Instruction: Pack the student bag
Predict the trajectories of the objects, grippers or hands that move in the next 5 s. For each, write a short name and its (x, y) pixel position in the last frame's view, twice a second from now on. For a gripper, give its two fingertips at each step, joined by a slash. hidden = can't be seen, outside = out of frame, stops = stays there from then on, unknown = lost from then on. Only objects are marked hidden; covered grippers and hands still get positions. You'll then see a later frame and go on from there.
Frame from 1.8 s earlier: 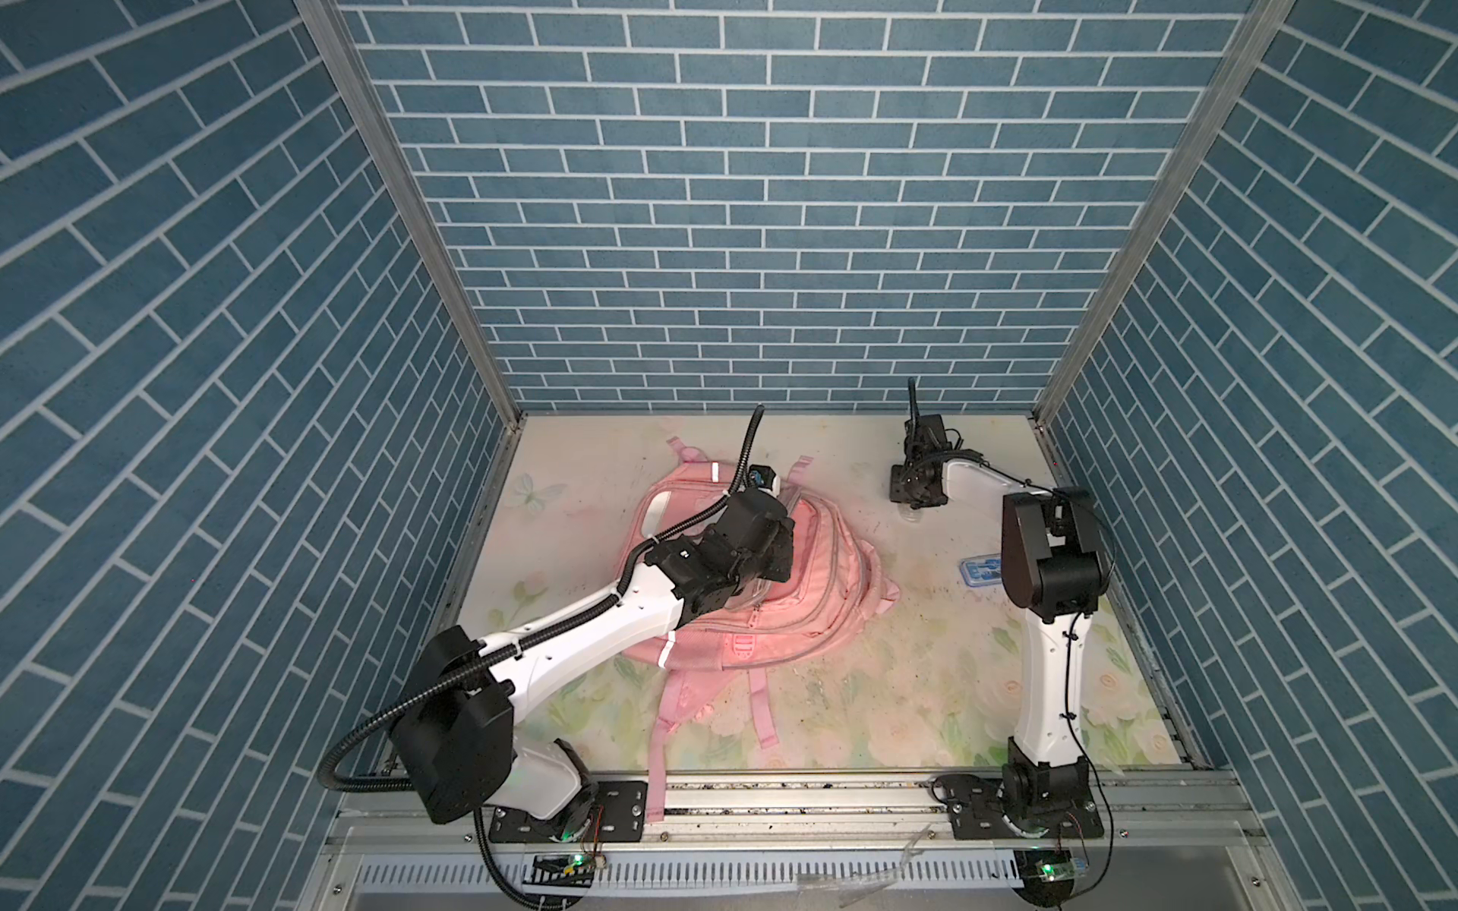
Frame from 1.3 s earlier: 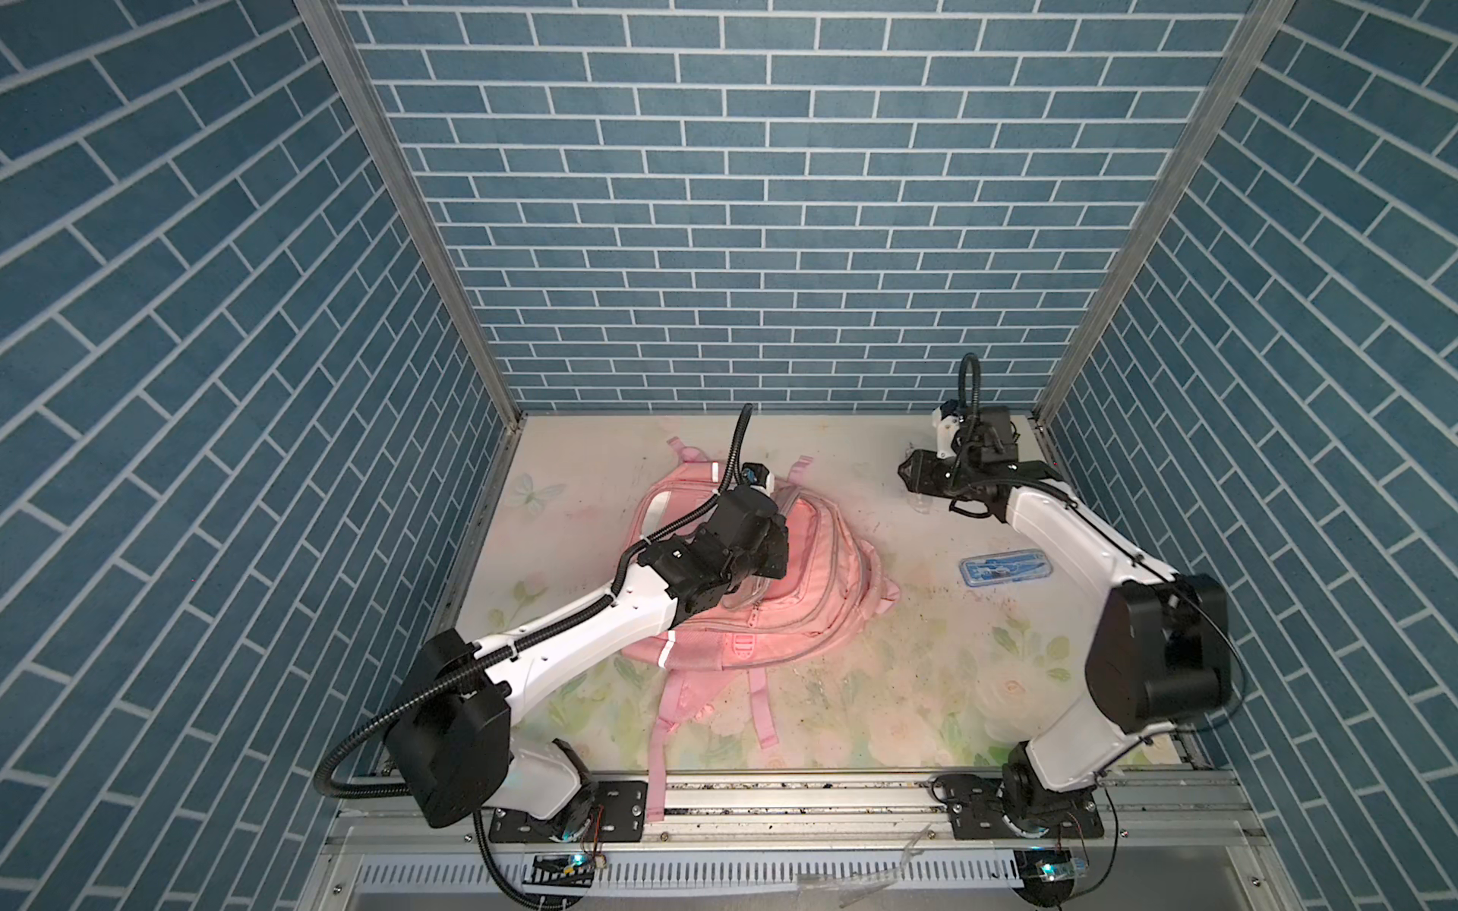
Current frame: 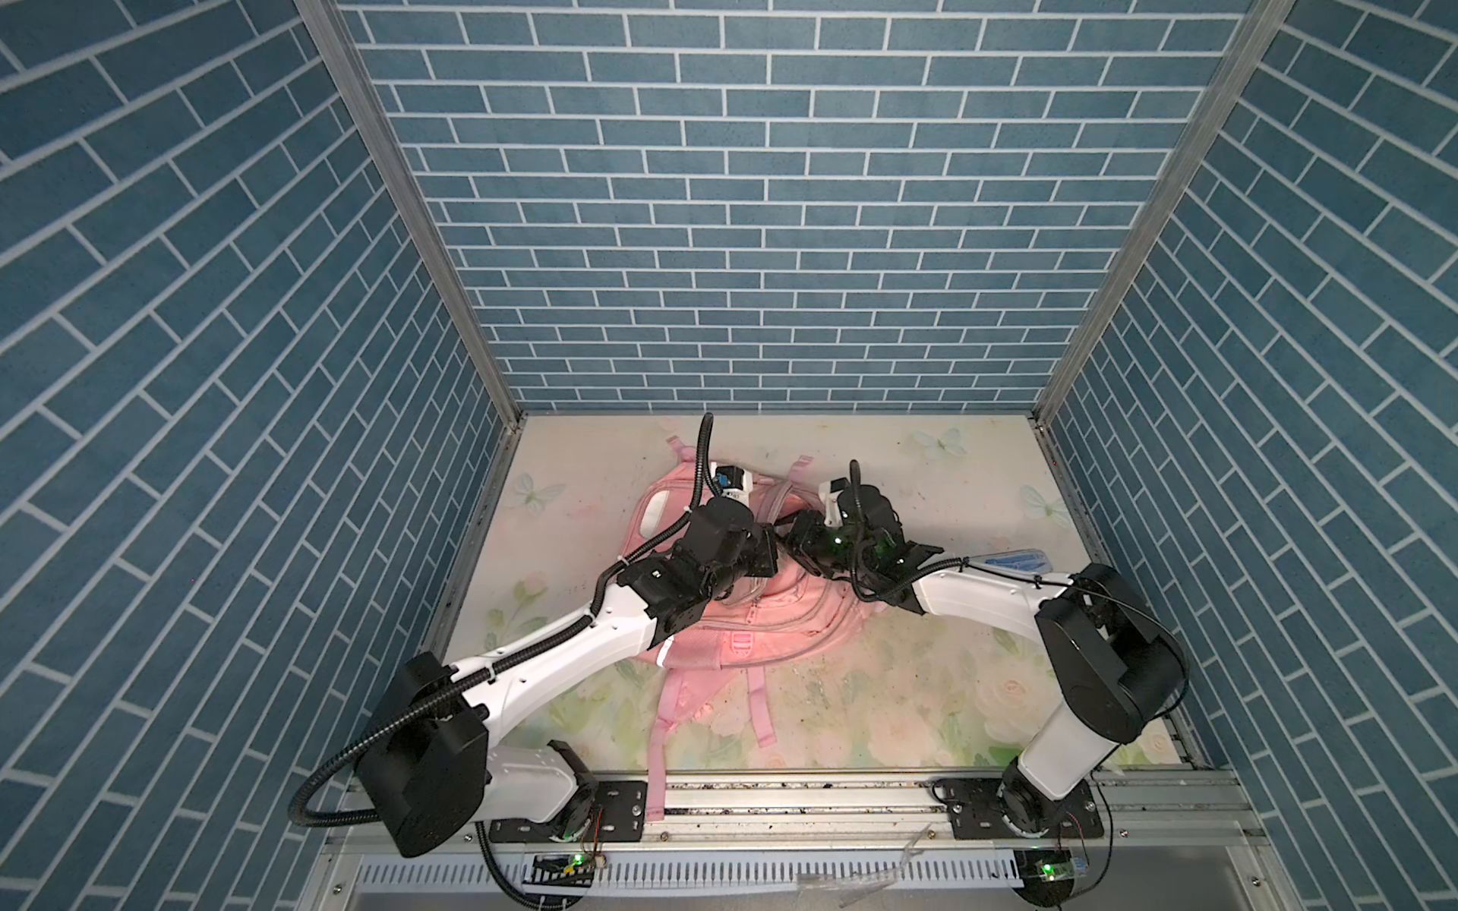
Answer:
blue pencil case: (1005, 567) (1005, 567) (1005, 567) (1002, 563) (997, 557) (993, 551) (975, 557) (888, 545) (813, 532) (788, 531) (781, 538)
right gripper: (777, 526)/(781, 540) (863, 513)/(865, 531) (974, 526)/(985, 551) (987, 546)/(1010, 577) (984, 541)/(1007, 565) (980, 540)/(1005, 553) (967, 536)/(986, 550) (883, 525)/(900, 541) (810, 513)/(825, 532) (787, 512)/(801, 531) (784, 516)/(796, 535)

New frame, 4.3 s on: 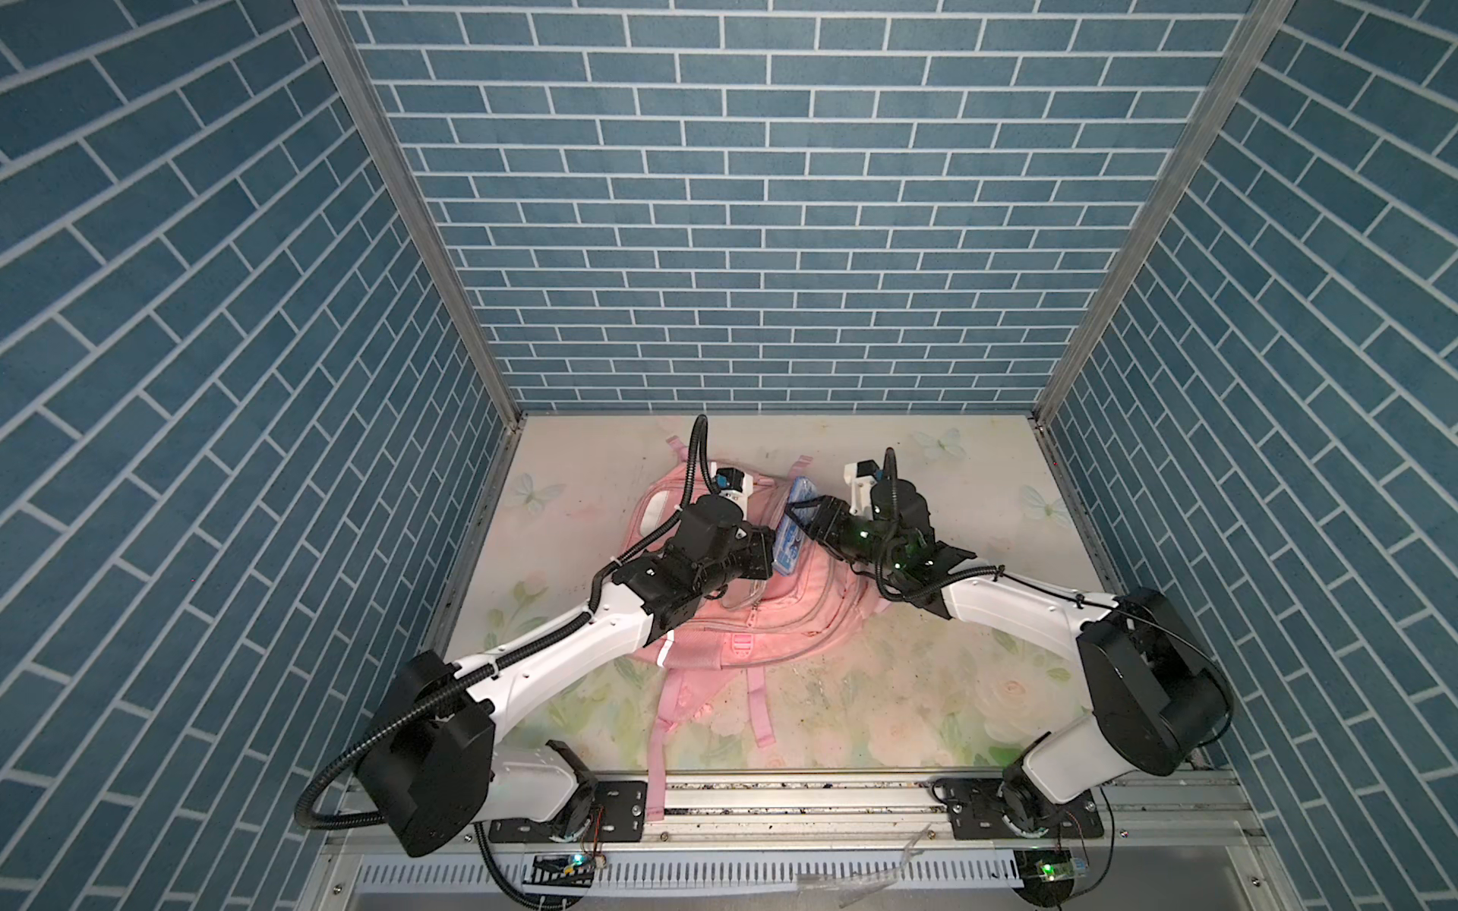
pink backpack: (754, 565) (754, 565) (754, 565) (754, 565) (754, 565) (752, 565) (749, 565) (747, 565) (750, 568) (775, 578) (786, 578)
left gripper: (768, 565)/(772, 556) (765, 563)/(770, 553) (765, 563)/(770, 553) (767, 563)/(771, 553) (772, 564)/(776, 555) (756, 593)/(764, 584) (729, 635)/(741, 626) (722, 653)/(735, 646) (738, 657)/(749, 650) (781, 646)/(790, 639) (812, 619)/(821, 610)
right gripper: (791, 508)/(804, 528) (781, 517)/(795, 535) (788, 515)/(798, 534) (793, 501)/(801, 519) (798, 494)/(806, 510) (818, 518)/(827, 533) (840, 550)/(850, 564) (830, 563)/(841, 576) (836, 548)/(843, 557) (847, 518)/(854, 528) (854, 577)/(866, 595)

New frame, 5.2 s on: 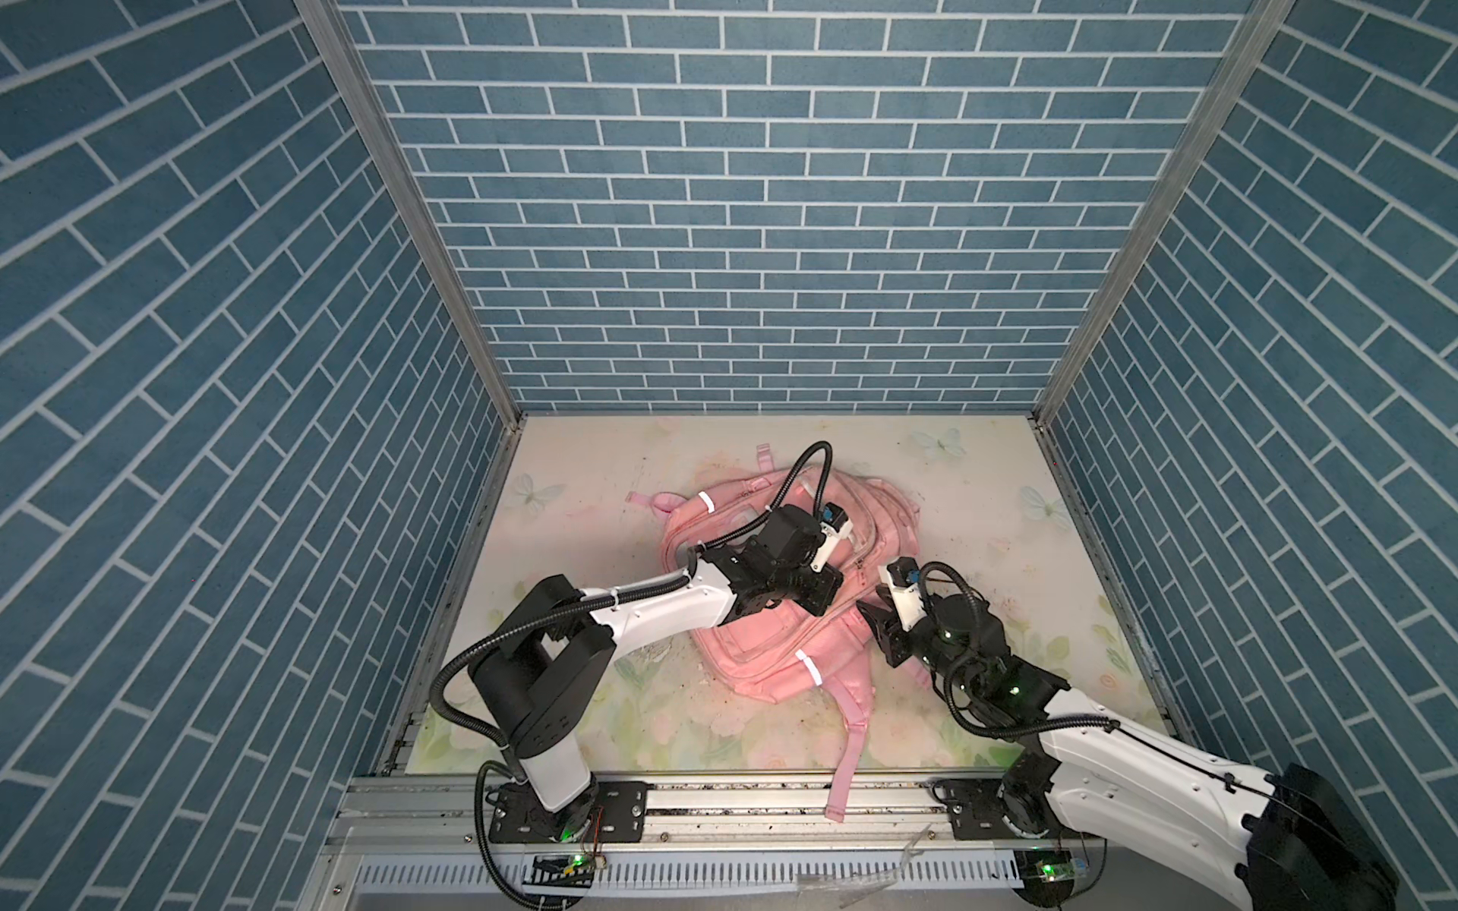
pink backpack: (791, 578) (791, 578) (790, 578) (787, 578) (784, 585) (767, 578) (755, 562) (749, 548) stops
left gripper: (825, 608)/(834, 599) (825, 608)/(834, 599) (824, 608)/(833, 599) (820, 611)/(829, 602) (806, 624)/(816, 615) (782, 628)/(792, 621) (762, 621)/(774, 614) (747, 607)/(759, 596) (779, 592)/(784, 581) stops
right gripper: (857, 601)/(870, 622) (856, 580)/(866, 608) (854, 587)/(862, 609) (859, 603)/(864, 612) (861, 576)/(868, 588) (855, 560)/(862, 571) (845, 560)/(852, 569) (832, 570)/(839, 579) (825, 572)/(831, 581) (822, 574)/(829, 583) (827, 562)/(834, 571)

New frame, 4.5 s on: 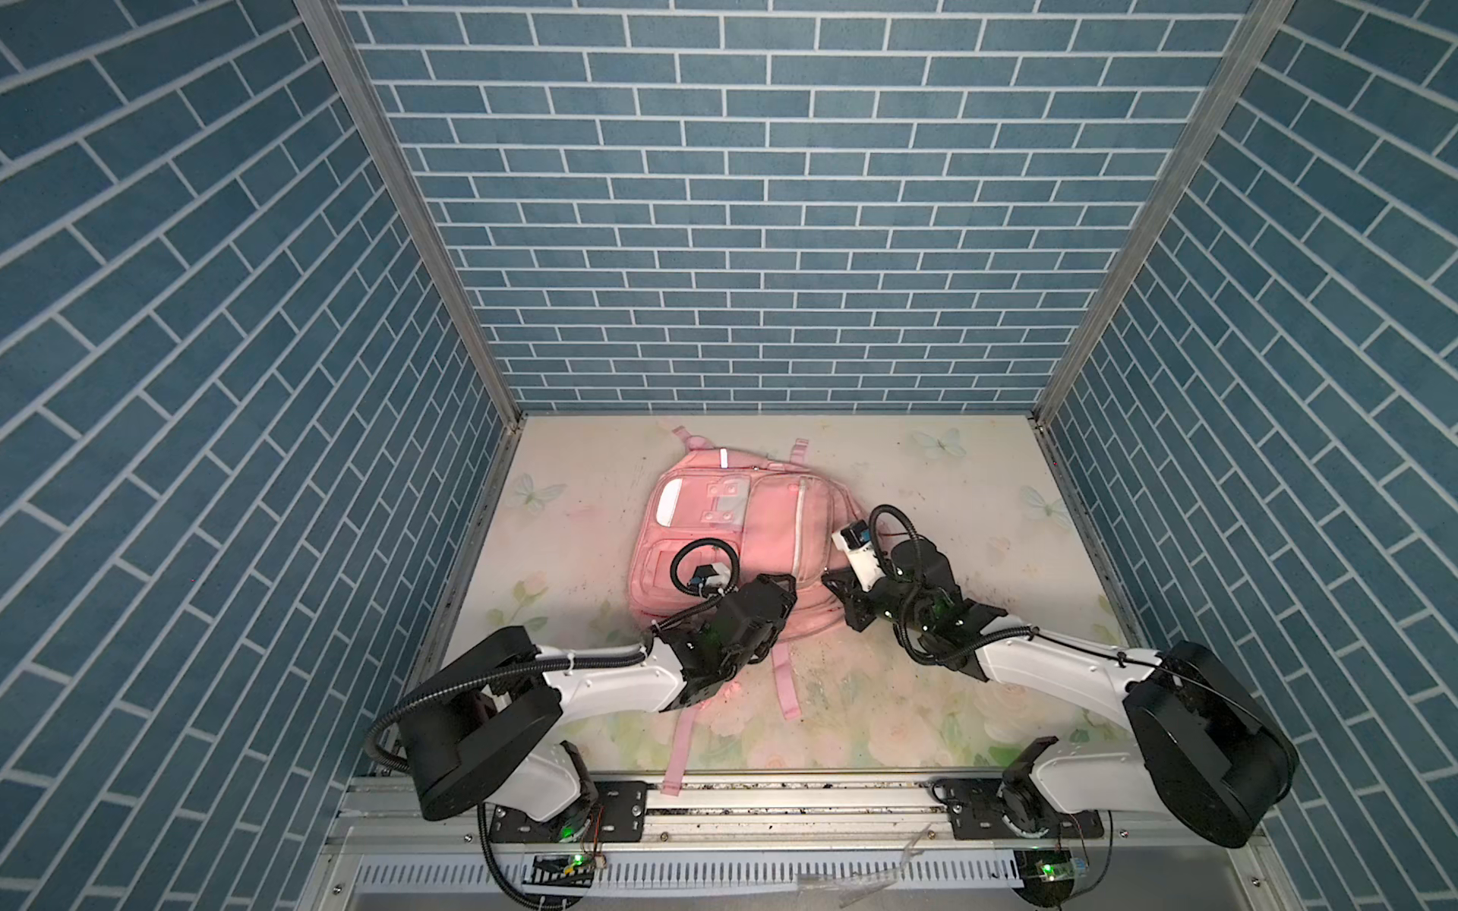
left gripper: (788, 588)/(791, 578) (777, 586)/(780, 577) (765, 584)/(767, 575) (740, 561)/(740, 551) (706, 522)/(706, 512) (748, 557)/(752, 544) (754, 563)/(756, 553) (737, 563)/(738, 554) (713, 542)/(713, 533) (732, 534)/(735, 522) (750, 552)/(753, 540)
right gripper: (822, 574)/(829, 583) (827, 562)/(834, 571) (832, 549)/(839, 558) (823, 544)/(830, 553) (797, 556)/(802, 565) (795, 560)/(800, 569) (795, 563)/(800, 573) (801, 560)/(805, 569) (793, 558)/(798, 567) (769, 565)/(773, 574) (770, 567)/(774, 576)

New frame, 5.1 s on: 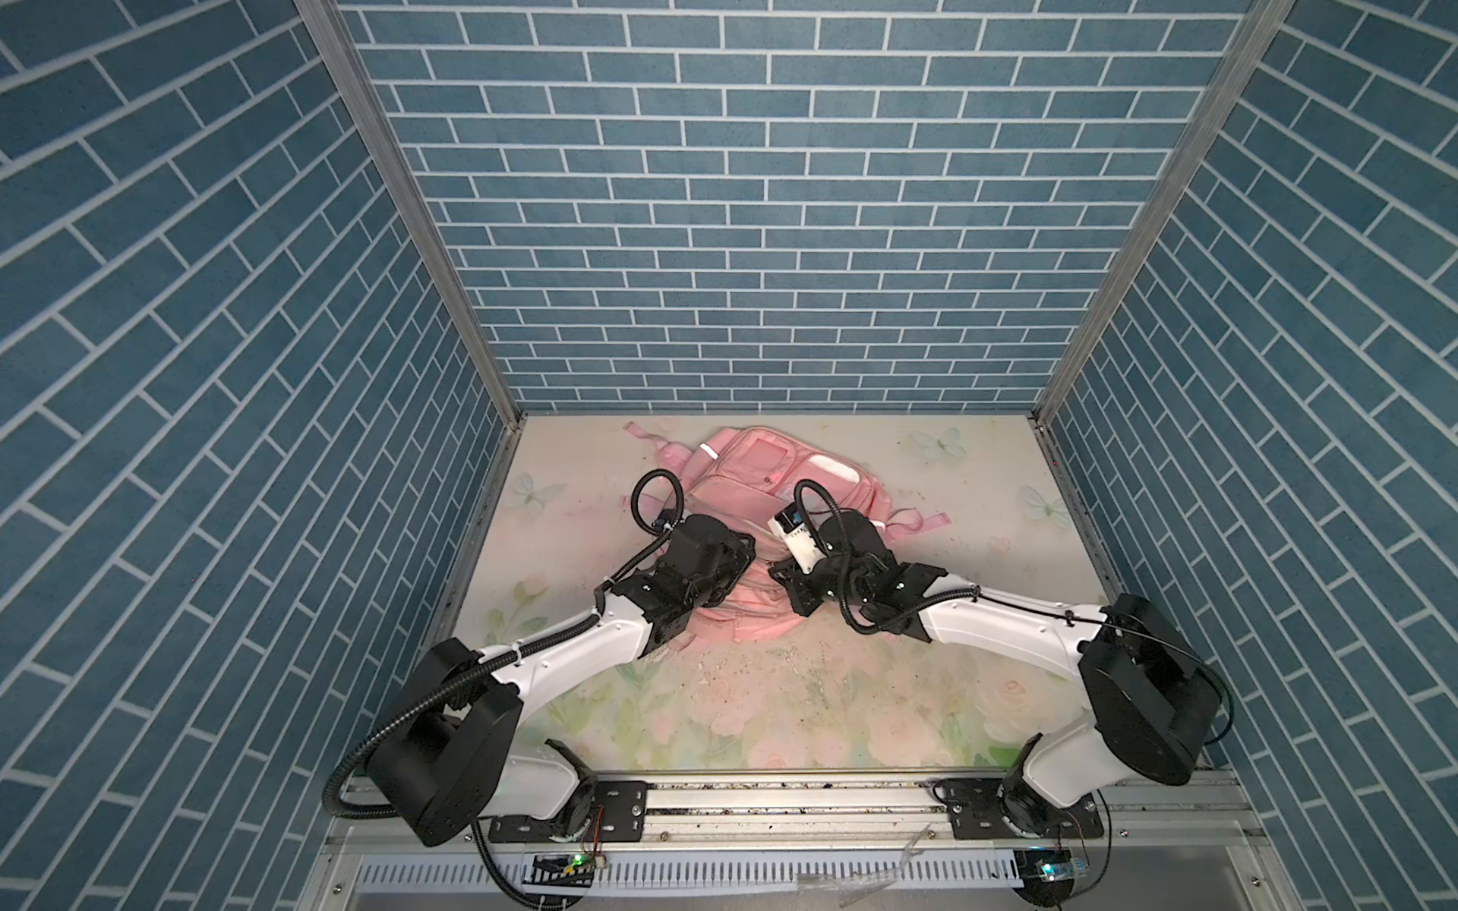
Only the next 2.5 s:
left gripper: (752, 553)/(754, 542) (749, 557)/(751, 546) (746, 560)/(749, 551) (747, 563)/(749, 553) (732, 552)/(731, 535) (706, 535)/(699, 508)
right gripper: (770, 567)/(774, 576) (786, 564)/(790, 574) (802, 562)/(806, 571) (814, 560)/(818, 569) (849, 542)/(855, 560) (895, 515)/(904, 547)

